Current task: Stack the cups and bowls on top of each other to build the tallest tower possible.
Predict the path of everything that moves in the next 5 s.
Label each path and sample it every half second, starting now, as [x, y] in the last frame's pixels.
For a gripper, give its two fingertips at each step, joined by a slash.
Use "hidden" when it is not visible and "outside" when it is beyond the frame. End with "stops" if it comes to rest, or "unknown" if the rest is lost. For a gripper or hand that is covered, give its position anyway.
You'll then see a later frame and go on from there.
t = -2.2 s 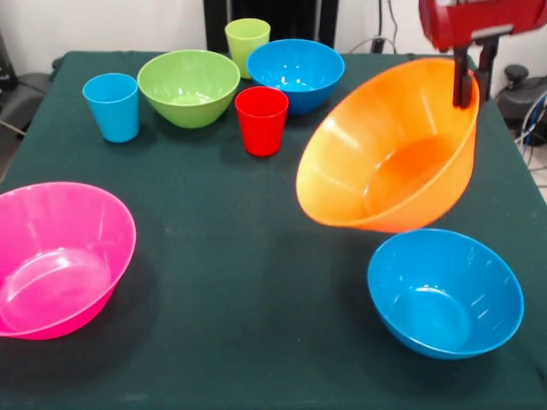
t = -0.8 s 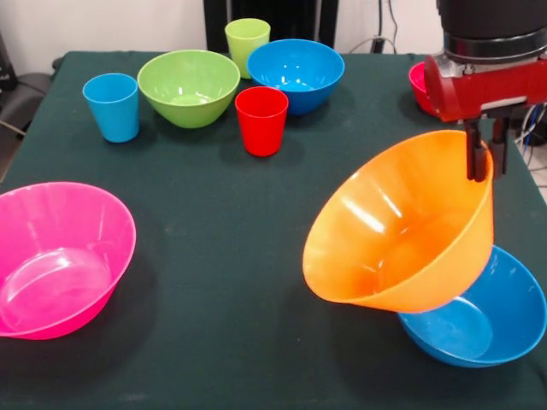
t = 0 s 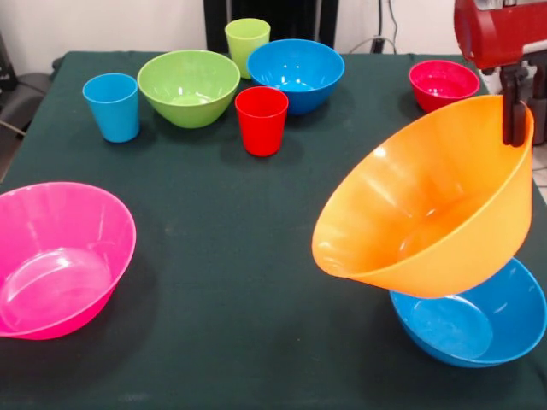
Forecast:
large orange bowl: [429, 200] [404, 200] [407, 203] [411, 211] [414, 220] [432, 209] [440, 206] [465, 197] [494, 190] [485, 178] [412, 157]
blue bowl: [468, 301] [468, 301] [468, 301] [484, 305] [505, 310] stops
gripper: [534, 140]/[534, 140] [497, 147]/[497, 147] [494, 152]/[494, 152] [488, 163]/[488, 163] [491, 170]/[491, 170] [514, 162]/[514, 162] [528, 151]/[528, 151] outside outside outside [483, 102]/[483, 102]

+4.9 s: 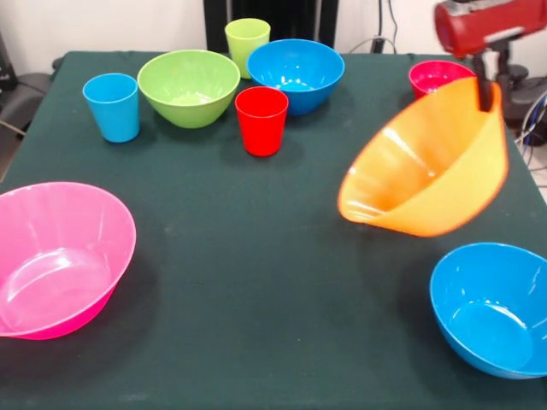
large orange bowl: [429, 161] [348, 146] [296, 150] [289, 164] [301, 168] [317, 175] [327, 179] stops
gripper: [501, 106]/[501, 106] [413, 96]/[413, 96] [353, 105]/[353, 105] [354, 128]/[354, 128] [371, 138]/[371, 138] [400, 139]/[374, 145] [411, 139]/[383, 147] [412, 134]/[382, 141] [426, 98]/[393, 105] [424, 82]/[388, 88] [451, 84]/[416, 92]

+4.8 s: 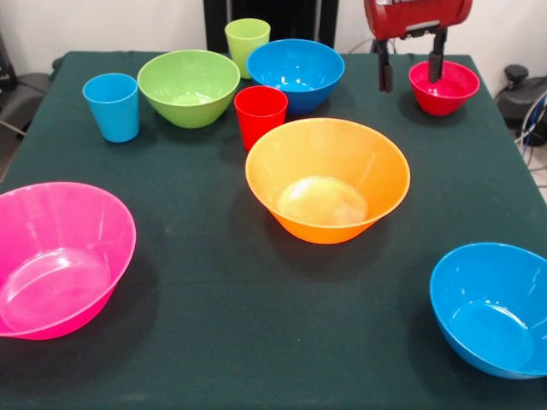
gripper: [434, 81]/[399, 88] [491, 98]/[455, 109] outside/[512, 137] outside/[529, 148] [545, 154]/[515, 170] outside/[520, 173] outside/[541, 166] outside/[530, 167] [515, 173]/[487, 186] [478, 189]/[448, 200] [466, 198]/[436, 209]

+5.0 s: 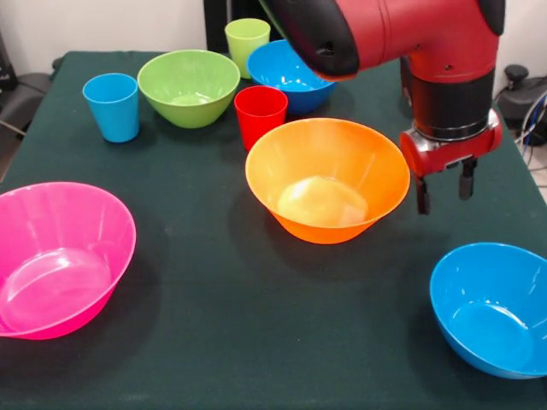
large orange bowl: [327, 179] [316, 175] [313, 173] [311, 172] [309, 167] stops
gripper: [466, 198]/[436, 208] [432, 218]/[400, 227] [418, 229]/[385, 239] [412, 230]/[378, 240] [423, 214]/[391, 225] [467, 207]/[435, 219] [481, 191]/[451, 204] [484, 176]/[454, 190] [485, 163]/[455, 177] [479, 98]/[452, 111] [479, 71]/[454, 82]

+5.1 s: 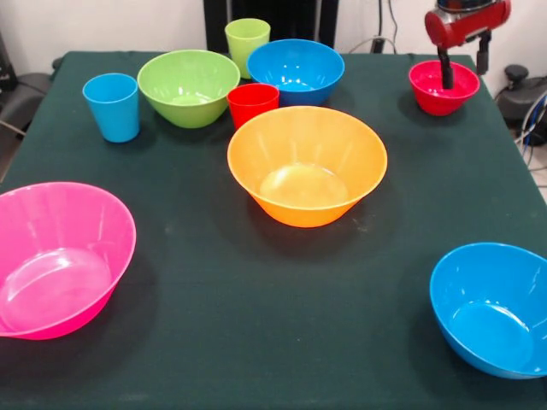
gripper: [482, 75]/[457, 87] [481, 121]/[451, 130] [464, 170]/[430, 177] [455, 217]/[419, 224] [440, 257]/[405, 265] [439, 275]/[407, 285] [441, 277]/[408, 287] [435, 270]/[403, 280] [417, 243]/[386, 254] [423, 227]/[391, 238] [446, 206]/[413, 219]

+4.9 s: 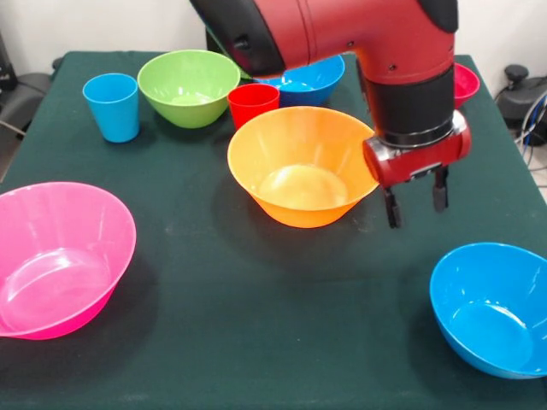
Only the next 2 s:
gripper: [440, 211]/[407, 223] [473, 194]/[441, 208] [485, 191]/[454, 205] [487, 210]/[457, 223] [467, 227]/[437, 237]

